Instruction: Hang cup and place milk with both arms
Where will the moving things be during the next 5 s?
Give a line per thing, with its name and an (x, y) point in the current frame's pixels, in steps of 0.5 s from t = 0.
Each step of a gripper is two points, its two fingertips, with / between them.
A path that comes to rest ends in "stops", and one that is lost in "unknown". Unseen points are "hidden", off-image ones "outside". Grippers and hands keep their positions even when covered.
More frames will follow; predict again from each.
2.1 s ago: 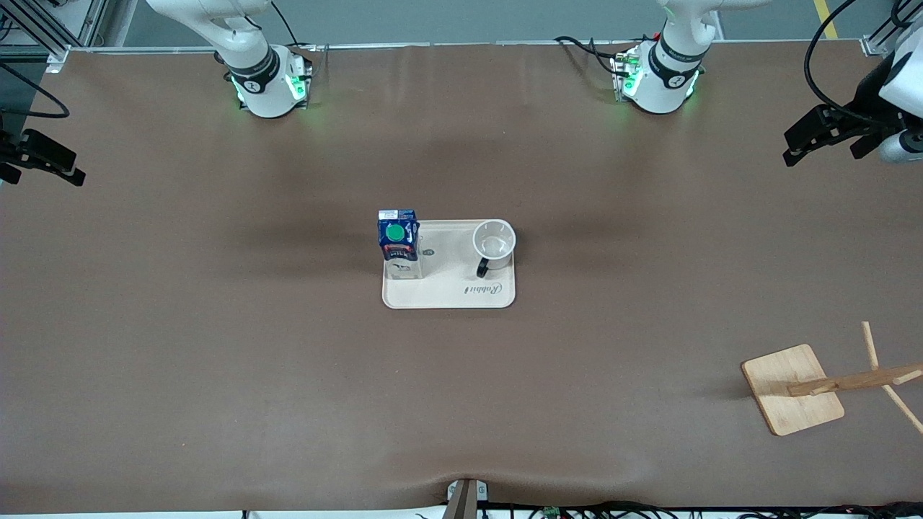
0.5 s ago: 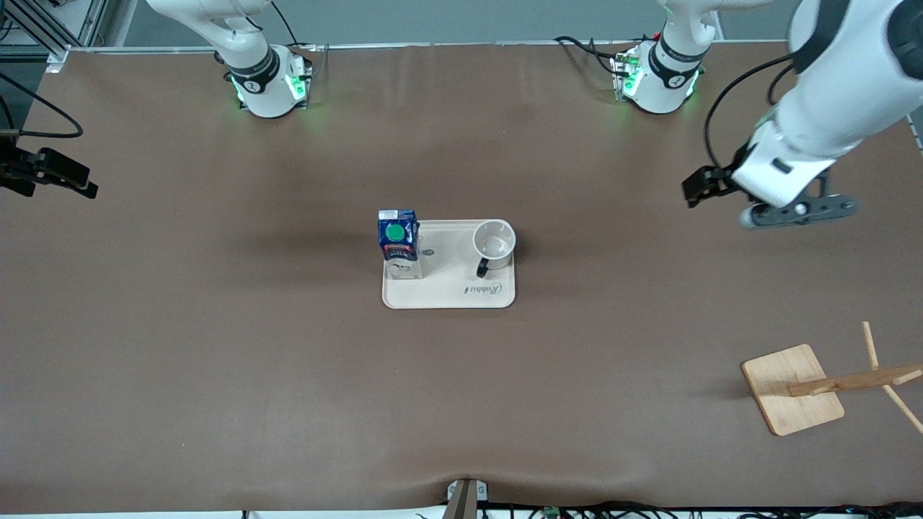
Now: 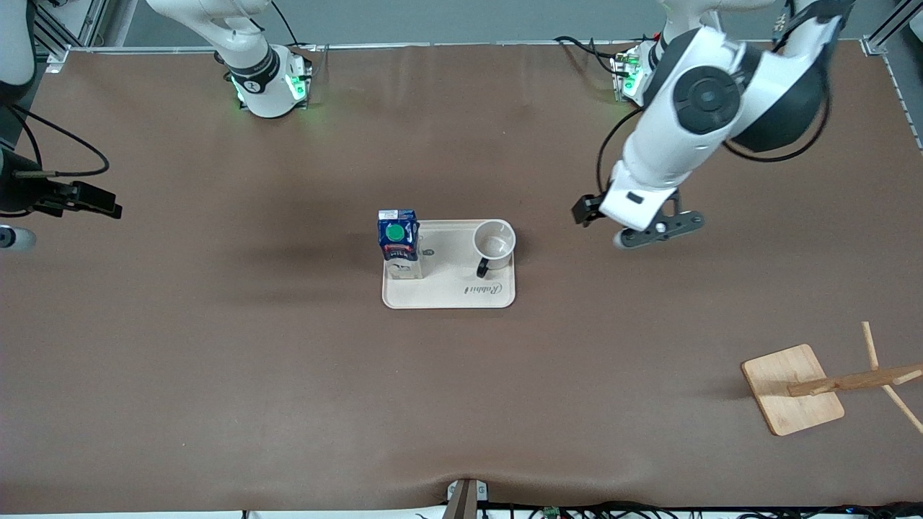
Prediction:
white smiley mug: (493, 245) (493, 245) (493, 245) (494, 252) (496, 258) (562, 293) (681, 350) (784, 397) (817, 389) (823, 373) (843, 369)
robot's left gripper: (585, 220)/(631, 208) (517, 231)/(555, 215) (495, 238)/(524, 221) (502, 237)/(509, 233) (506, 243)/(508, 242) (564, 266)/(567, 264) (689, 329)/(691, 327) (792, 383)/(793, 381) (817, 372)/(817, 371) (814, 357)/(814, 355) (835, 352)/(834, 350)
robot's right gripper: (63, 210)/(117, 212) (73, 233)/(127, 235) (104, 246)/(156, 245) (122, 246)/(170, 245) (174, 228)/(217, 237) (247, 219)/(291, 227) (348, 225)/(392, 227) (373, 229)/(417, 227) (378, 227)/(421, 225) (385, 228)/(419, 227) (368, 220)/(400, 221)

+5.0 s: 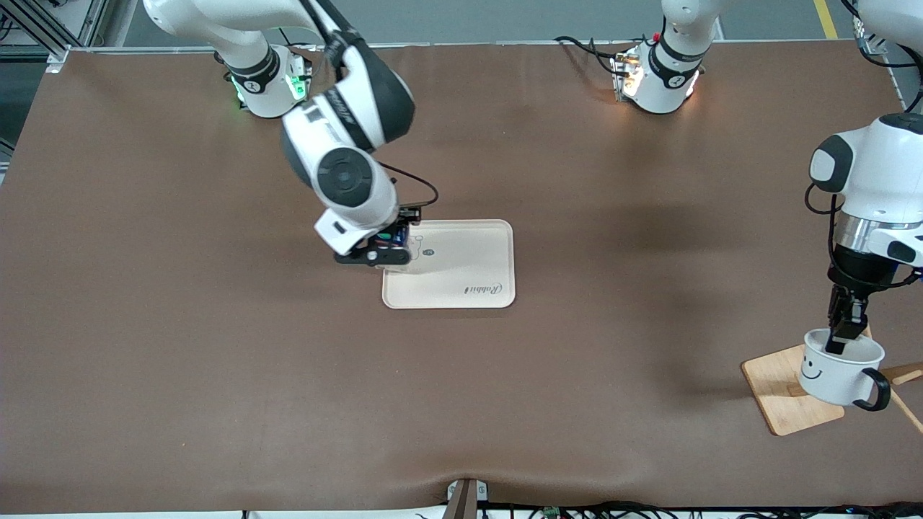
blue and white milk carton: (395, 242) (313, 248) (213, 255) (181, 261) (188, 260) (191, 254) stops
white smiley mug: (842, 369) (849, 368) (858, 366) (864, 365) (862, 362) (861, 357) (867, 353) (871, 376) (866, 386) stops
robot's left gripper: (833, 353)/(832, 351) (840, 351)/(840, 350) (851, 349)/(851, 347) (855, 348)/(854, 347) (851, 347)/(850, 346) (848, 344)/(847, 343) (863, 336)/(862, 335) (855, 340)/(854, 335) (879, 350)/(870, 330) (844, 361)/(840, 338) (815, 372)/(819, 343)
robot's right gripper: (373, 222)/(404, 222) (285, 230)/(317, 235) (150, 246)/(181, 248) (143, 248)/(172, 249) (156, 249)/(185, 249) (145, 247)/(184, 247) (121, 249)/(165, 248) (86, 265)/(136, 262) (21, 274)/(83, 270) (5, 193)/(68, 187) (35, 164)/(93, 157)

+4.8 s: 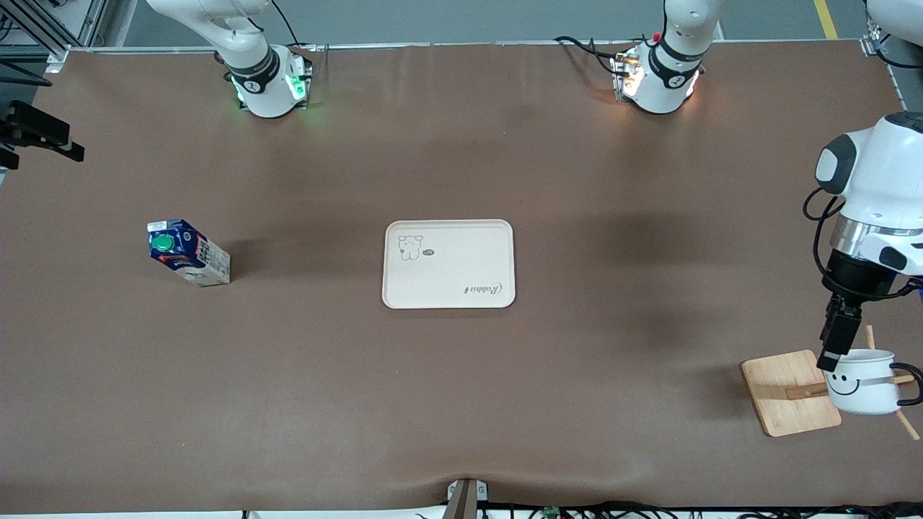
robot's left gripper: (825, 369)/(826, 343) (803, 376)/(811, 344) (767, 359)/(792, 330) (751, 309)/(796, 289) (760, 253)/(816, 239) (783, 242)/(846, 235) (796, 219)/(862, 210) (803, 190)/(869, 183) (798, 167)/(865, 164) (802, 171)/(869, 167) (790, 170)/(853, 169)

